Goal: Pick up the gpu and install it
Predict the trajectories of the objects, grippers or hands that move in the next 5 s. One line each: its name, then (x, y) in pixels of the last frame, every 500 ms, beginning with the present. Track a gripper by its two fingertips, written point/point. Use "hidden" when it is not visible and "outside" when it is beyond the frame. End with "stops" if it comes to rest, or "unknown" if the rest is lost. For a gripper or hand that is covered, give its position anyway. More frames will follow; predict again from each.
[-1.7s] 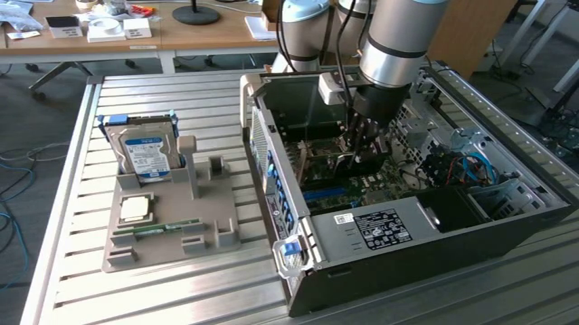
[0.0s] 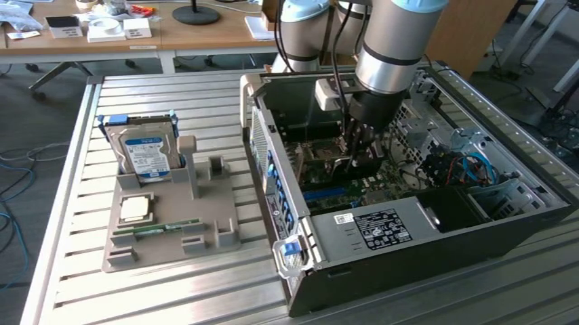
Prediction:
gripper: (347, 164)/(350, 171) (348, 165)/(351, 173) (347, 167)/(350, 174) (346, 168)/(349, 175) (345, 170)/(348, 177) (344, 171)/(347, 178) (343, 171)/(346, 178) stops

